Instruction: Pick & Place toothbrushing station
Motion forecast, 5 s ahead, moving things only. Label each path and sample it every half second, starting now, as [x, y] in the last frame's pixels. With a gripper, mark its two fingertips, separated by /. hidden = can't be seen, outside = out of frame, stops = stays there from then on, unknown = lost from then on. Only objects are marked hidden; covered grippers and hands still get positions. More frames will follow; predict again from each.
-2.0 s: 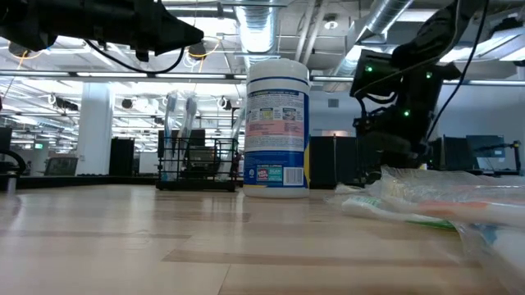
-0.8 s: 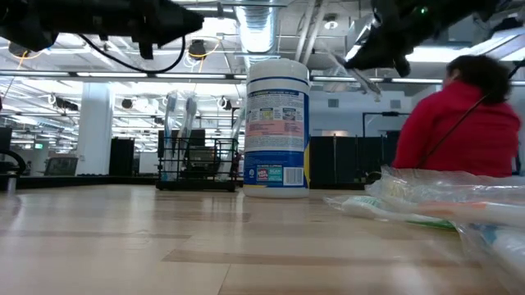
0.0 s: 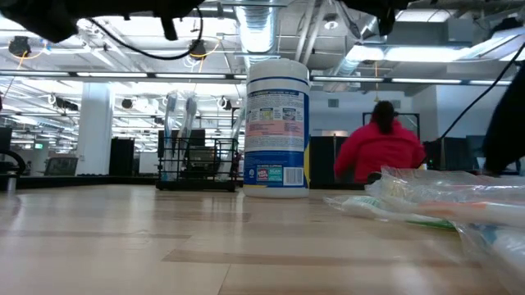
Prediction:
wrapped purple toothbrush: [342, 10] [343, 7] [343, 7] [343, 7] [343, 7] [341, 7] [336, 8] [332, 8] [318, 8] [290, 9] [262, 10]
robot's right gripper: outside outside outside outside outside outside outside outside/[321, 0] outside/[321, 2] [325, 7]/[325, 11] [326, 12]/[326, 17]

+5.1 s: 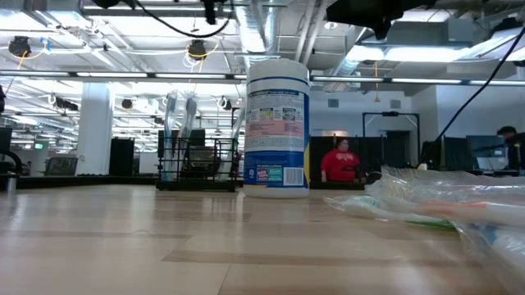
wrapped purple toothbrush: [256, 10] [247, 41] [238, 71] [232, 87] [228, 92] [226, 100] [229, 113] [230, 124] [229, 129] [228, 134] [229, 137]
robot's left gripper: outside [241, 23]/[242, 22] [245, 52]/[245, 52] [243, 67]/[244, 66] [237, 71]/[238, 70] [235, 83]/[236, 82] [241, 103]/[242, 103] [241, 104]/[242, 104] [240, 108]/[241, 108] [239, 119]/[240, 119] [239, 119]/[241, 118]

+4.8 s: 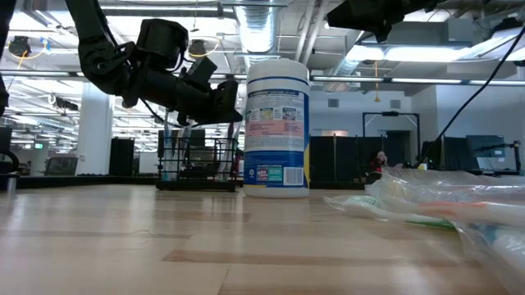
robot's left gripper: [239, 119]/[241, 119] [238, 116]/[242, 115] [237, 94]/[242, 91] [235, 98]/[240, 96] [234, 99]/[239, 97] [234, 99]/[239, 97] [233, 99]/[241, 97] [230, 75]/[237, 70] [233, 68]/[240, 63] [236, 64]/[243, 58] [237, 62]/[243, 56]
robot's right gripper: [327, 19]/[327, 23] [327, 19]/[327, 23] [327, 19]/[327, 23] [327, 19]/[327, 23] [327, 20]/[327, 24] [327, 21]/[328, 25] [327, 21]/[328, 25] [329, 26]/[329, 30] [346, 67]/[347, 70] [362, 100]/[364, 104] [377, 146]/[380, 149]

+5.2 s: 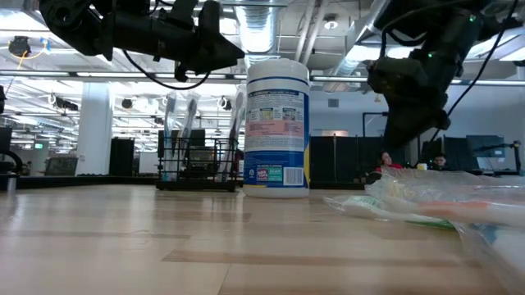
wrapped blue toothbrush: [402, 193] [402, 193] [402, 193] [402, 193] [401, 194] [396, 192] [380, 176] [376, 136] [357, 73] [330, 35] [322, 28]
robot's left gripper: [237, 61]/[243, 55] [237, 57]/[243, 51] [237, 57]/[243, 51] [237, 58]/[243, 51] [237, 58]/[243, 52] [237, 58]/[243, 52] [237, 59]/[243, 53] [238, 59]/[243, 53] [246, 44]/[249, 35] [250, 22]/[250, 9] [249, 5]/outside
robot's right gripper: [382, 152]/[385, 154] [389, 159]/[395, 163] [382, 185]/[394, 188] [376, 201]/[388, 203] [380, 197]/[385, 198] [380, 197]/[380, 197] [357, 174]/[357, 174] [347, 117]/[347, 117] [336, 45]/[336, 45] [320, 6]/[320, 6] outside

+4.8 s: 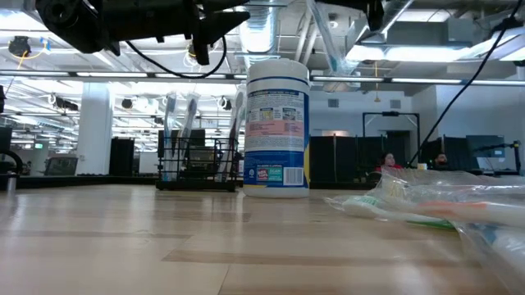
wrapped blue toothbrush: [322, 29] [321, 28] [319, 27] [318, 27] [318, 27] [318, 27] [308, 29] [284, 16] [252, 30] [225, 45] [219, 62]
robot's left gripper: [249, 13]/outside outside outside outside outside outside outside outside outside [219, 22]/[219, 21] [221, 49]/[221, 49]

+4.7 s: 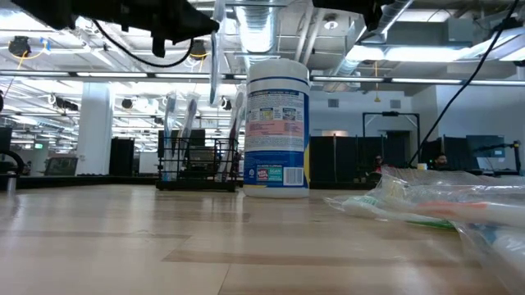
wrapped blue toothbrush: [217, 52] [221, 69] [226, 86] [229, 96] [230, 107] [230, 119] [230, 130] [229, 135] stops
robot's left gripper: [217, 29]/[217, 29] [225, 56]/[225, 56] [227, 68]/[227, 67] [231, 76]/[231, 76] [232, 83]/[232, 83] [233, 100]/[233, 100] [233, 114]/[233, 113] [233, 115]/[234, 115] [232, 115]/[235, 115] [234, 104]/[237, 103] [232, 58]/[235, 56]
robot's right gripper: [313, 2]/[313, 2] [313, 3]/[313, 3] [313, 3]/[313, 3] [313, 4]/[313, 4] [313, 5]/[313, 5] [314, 7]/[314, 7] [314, 9]/[314, 9] stops

